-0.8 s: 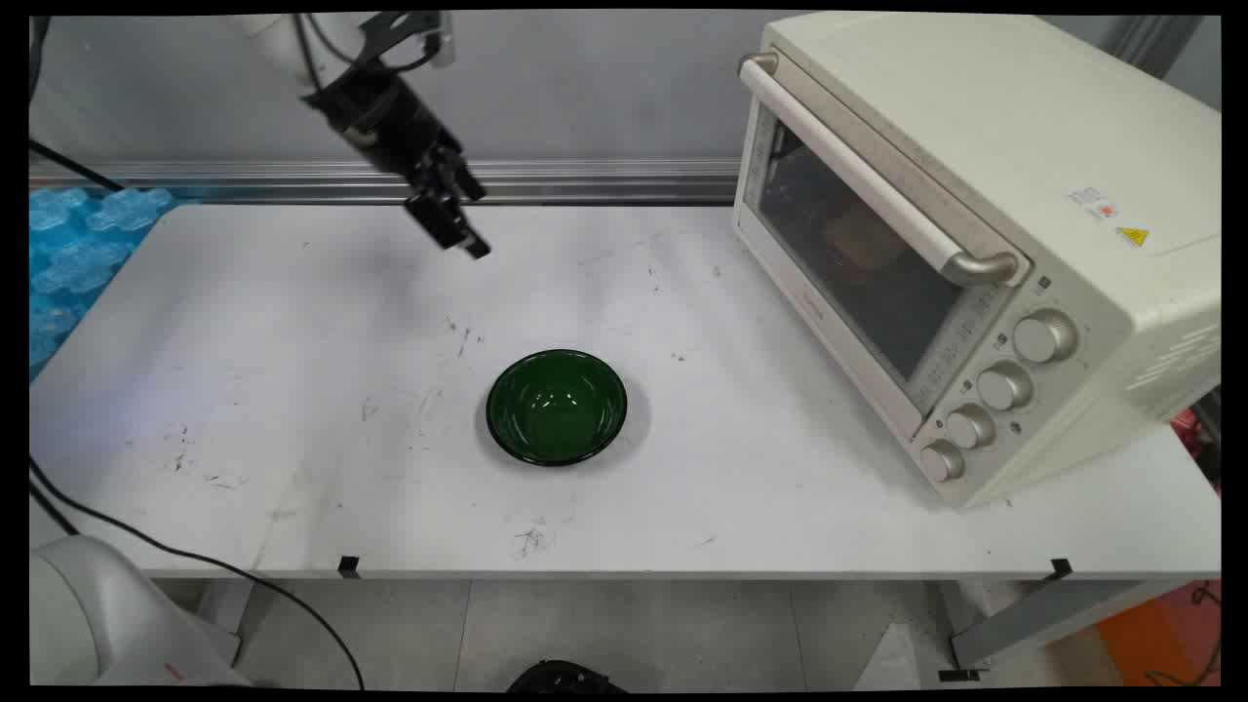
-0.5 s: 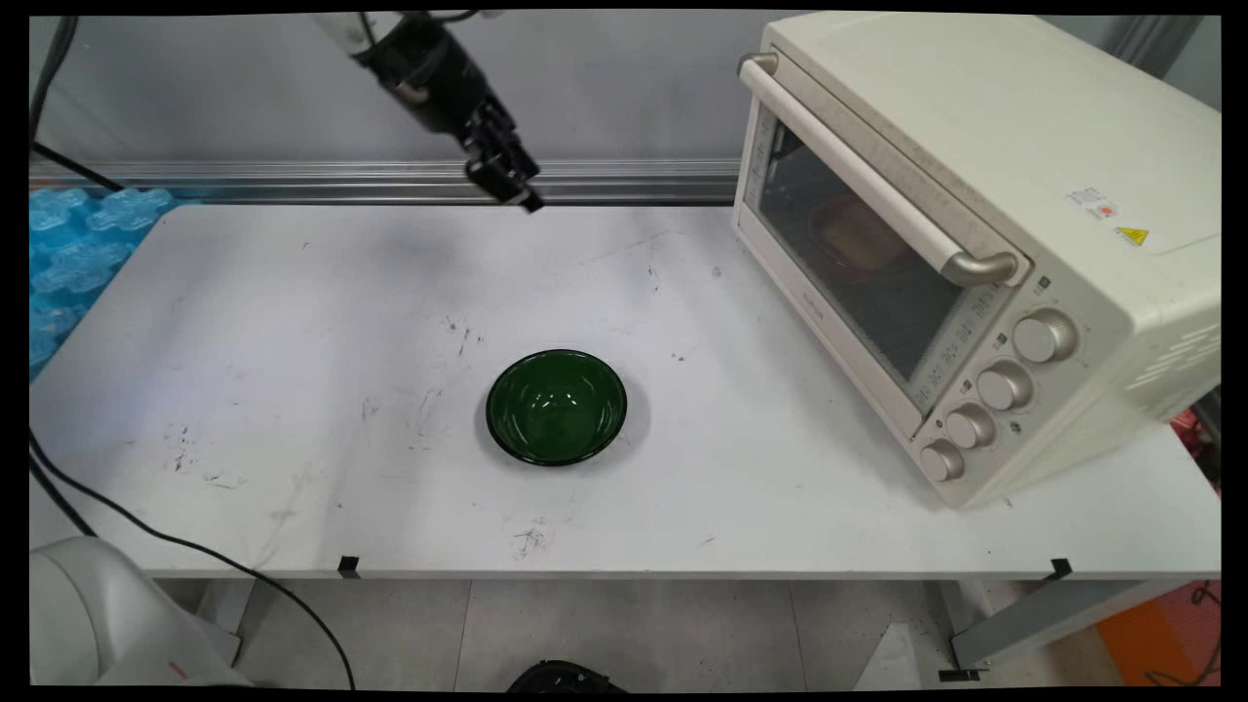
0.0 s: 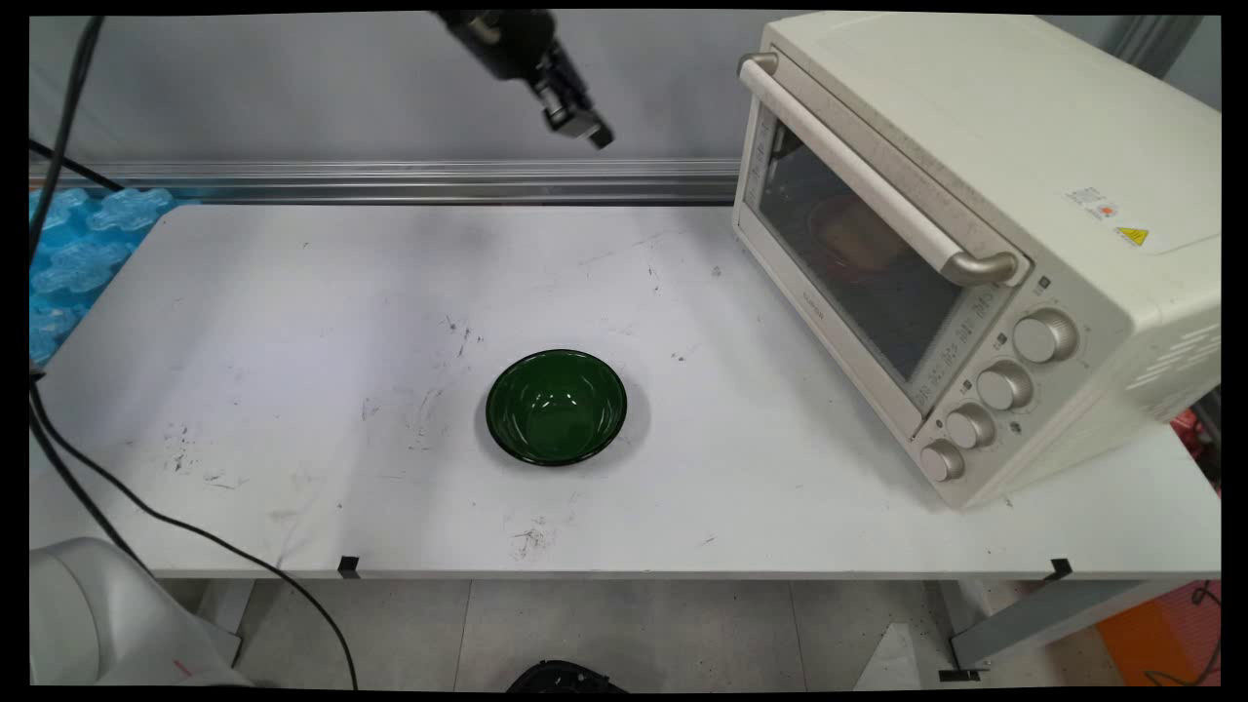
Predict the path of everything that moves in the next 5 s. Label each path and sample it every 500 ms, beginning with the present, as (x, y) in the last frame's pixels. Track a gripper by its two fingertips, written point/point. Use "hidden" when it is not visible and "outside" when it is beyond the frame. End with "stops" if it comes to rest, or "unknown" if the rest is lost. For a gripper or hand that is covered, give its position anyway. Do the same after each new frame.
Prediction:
oven door: (858, 246) (858, 246) (858, 246) (858, 246) (858, 246) (857, 246) (853, 248) (843, 253) (832, 260) (825, 263) (816, 272)
robot gripper: (605, 142)/(595, 125) (695, 106)/(687, 96) (775, 77)/(767, 71) (820, 76)/(812, 70) (835, 98)/(827, 92) (837, 126)/(830, 120) (830, 140)/(822, 135) (807, 155)/(799, 149) (780, 166)/(772, 160) (760, 175)/(752, 169) (750, 189)/(744, 182)

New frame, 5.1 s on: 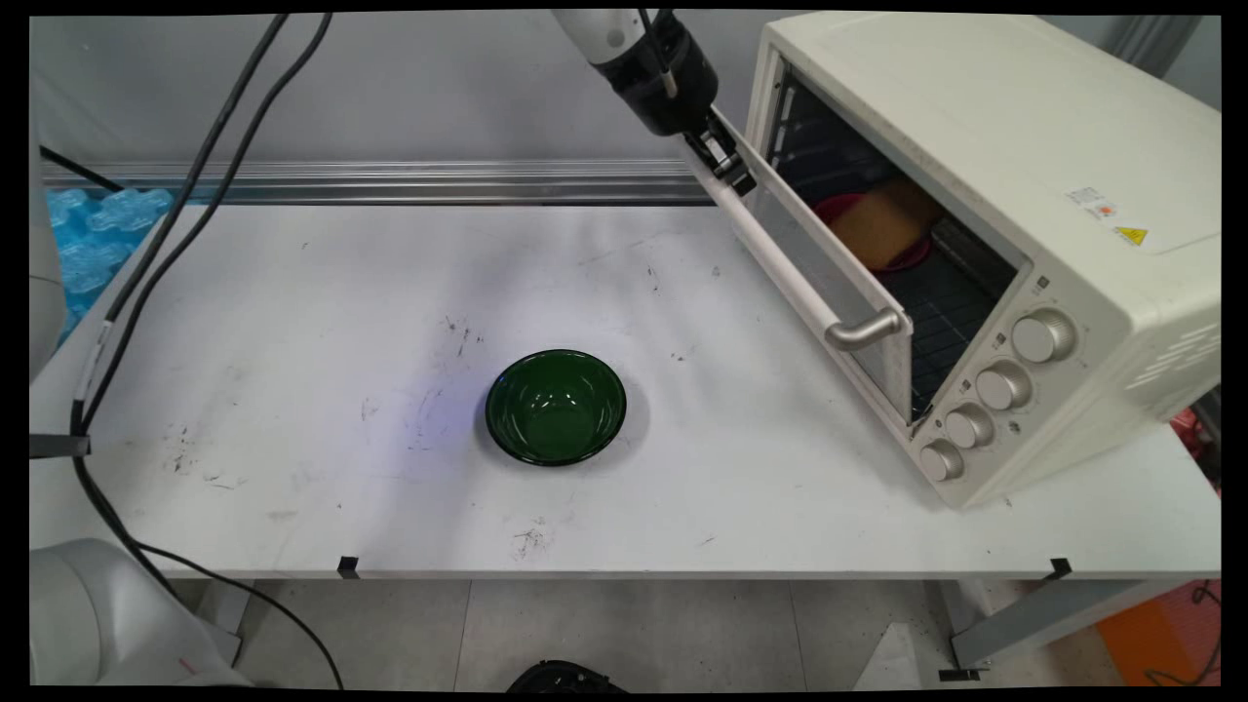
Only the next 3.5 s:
oven door: (815, 273) (801, 283) (787, 293) (776, 303) (769, 311) (762, 318) (755, 326) (748, 334)
robot gripper: (749, 191)/(743, 183) (729, 213)/(724, 205) (709, 235)/(705, 227) (695, 255)/(691, 247) (691, 272)/(687, 264) (683, 287)/(679, 280) (667, 301)/(663, 294) (651, 315)/(647, 307)

